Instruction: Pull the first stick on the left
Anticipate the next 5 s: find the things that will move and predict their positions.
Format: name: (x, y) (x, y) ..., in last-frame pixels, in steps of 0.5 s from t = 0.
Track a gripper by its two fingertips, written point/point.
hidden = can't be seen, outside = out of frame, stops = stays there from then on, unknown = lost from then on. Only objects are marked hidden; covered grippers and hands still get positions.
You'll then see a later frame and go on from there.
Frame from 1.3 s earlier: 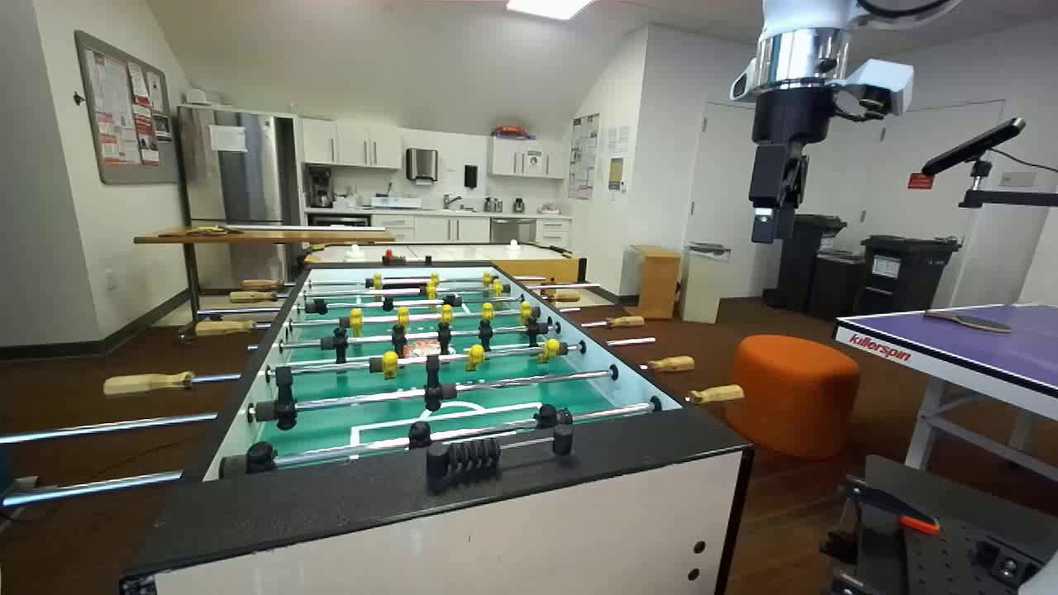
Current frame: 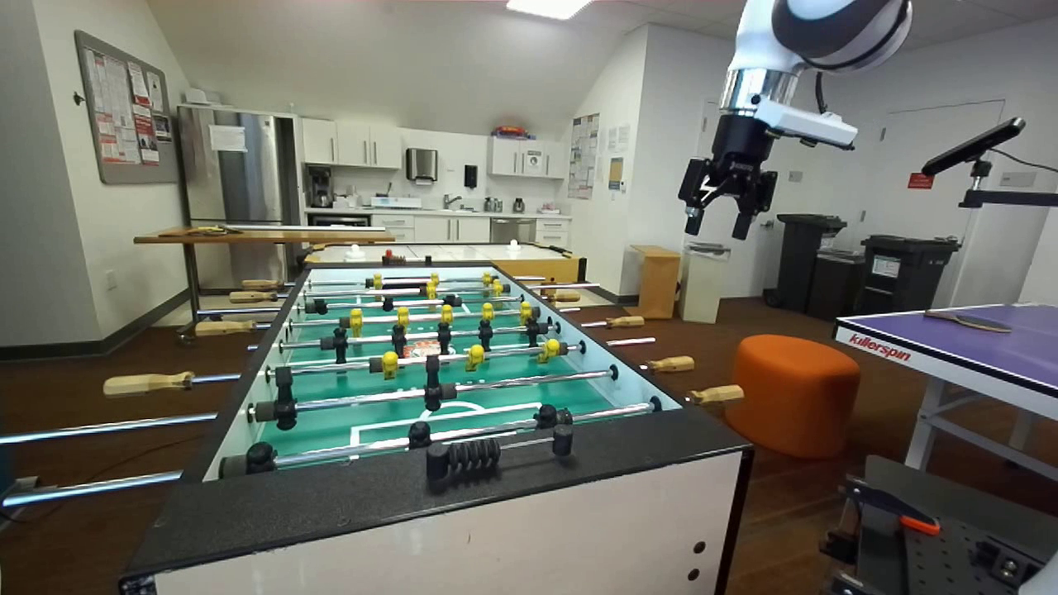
gripper: (735, 237)/(693, 233) (733, 260)/(686, 257) (735, 261)/(684, 256) (751, 300)/(698, 290) (751, 302)/(698, 291) (753, 323)/(705, 307) (751, 359)/(710, 340) (750, 392)/(708, 372) (743, 407)/(704, 385) (729, 407)/(706, 393) (731, 406)/(715, 395)

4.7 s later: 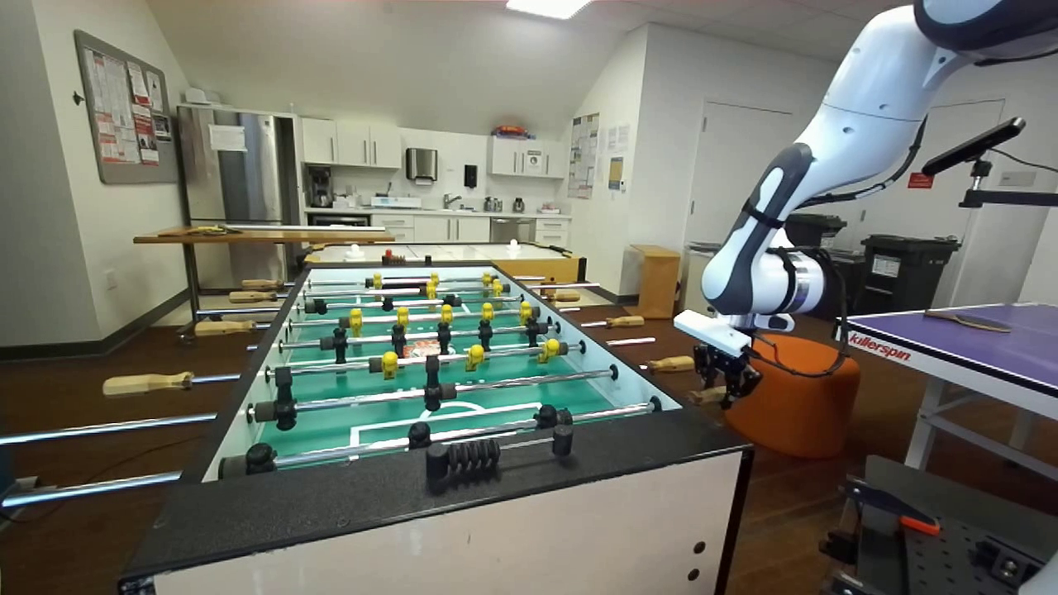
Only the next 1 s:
foosball rod with wooden handle: (426, 440) (454, 436) (489, 431)
gripper: (727, 407)/(709, 396) (742, 404)/(726, 393) (794, 392)/(779, 381)

